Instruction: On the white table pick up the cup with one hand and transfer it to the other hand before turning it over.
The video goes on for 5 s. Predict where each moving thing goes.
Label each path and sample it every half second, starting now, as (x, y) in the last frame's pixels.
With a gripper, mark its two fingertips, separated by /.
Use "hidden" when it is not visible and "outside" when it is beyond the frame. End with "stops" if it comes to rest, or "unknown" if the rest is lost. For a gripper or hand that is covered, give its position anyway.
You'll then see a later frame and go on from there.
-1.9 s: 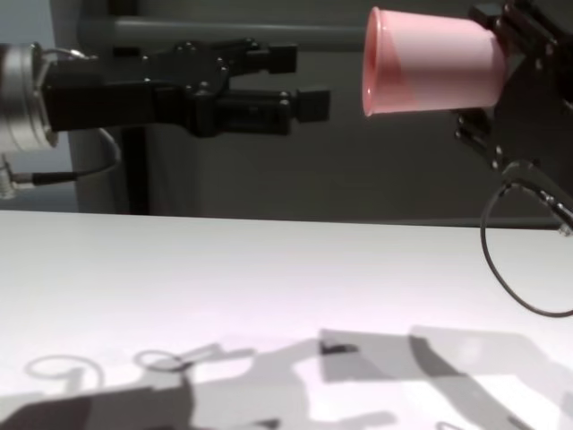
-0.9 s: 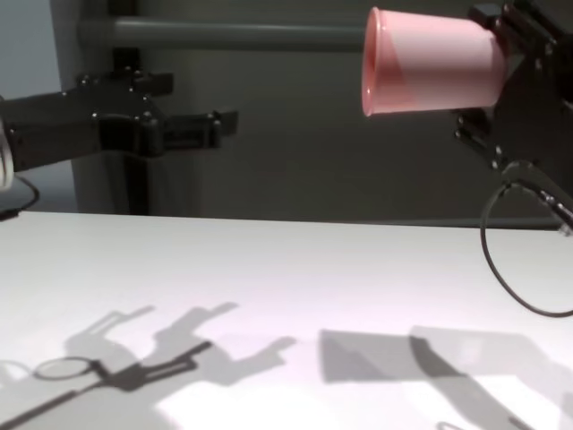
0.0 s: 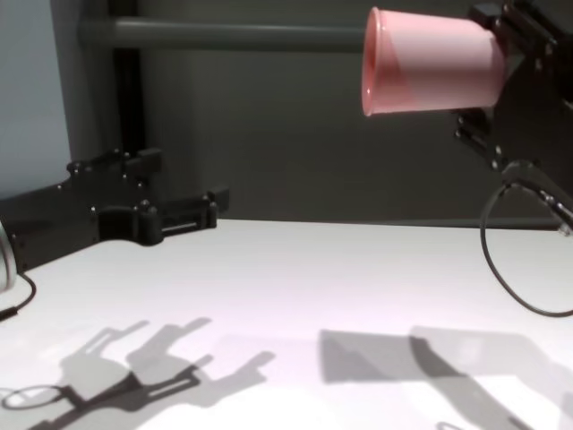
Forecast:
pink plastic cup: (432, 63) (432, 63) (432, 63) (432, 63) (451, 89) (497, 103) (496, 98) (459, 140) (417, 195) (374, 251) (371, 284)
robot's left gripper: (161, 147)/(224, 180) (163, 169)/(225, 202) stops
robot's right gripper: (486, 13)/(456, 88) (486, 13)/(456, 88) (486, 13)/(456, 88) (486, 17)/(457, 92) (502, 40)/(483, 112) (539, 46)/(536, 114) (523, 32)/(544, 91) (456, 63)/(500, 100) (394, 131)/(447, 145) (352, 199)/(406, 201) (340, 241)/(393, 238)

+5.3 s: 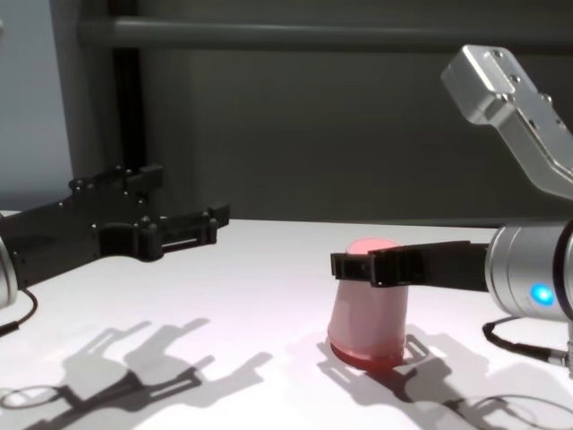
pink plastic cup: (369, 305) (370, 311) (371, 312) (371, 317) stops
robot's right gripper: (339, 256)/(391, 252) (339, 265)/(392, 262) (338, 265)/(393, 262) (333, 264)/(399, 260) (331, 264)/(401, 259) (330, 261)/(400, 256) (329, 233)/(399, 226) (363, 164)/(434, 162) (450, 140)/(523, 146) (482, 154)/(556, 163) (476, 152)/(549, 161)

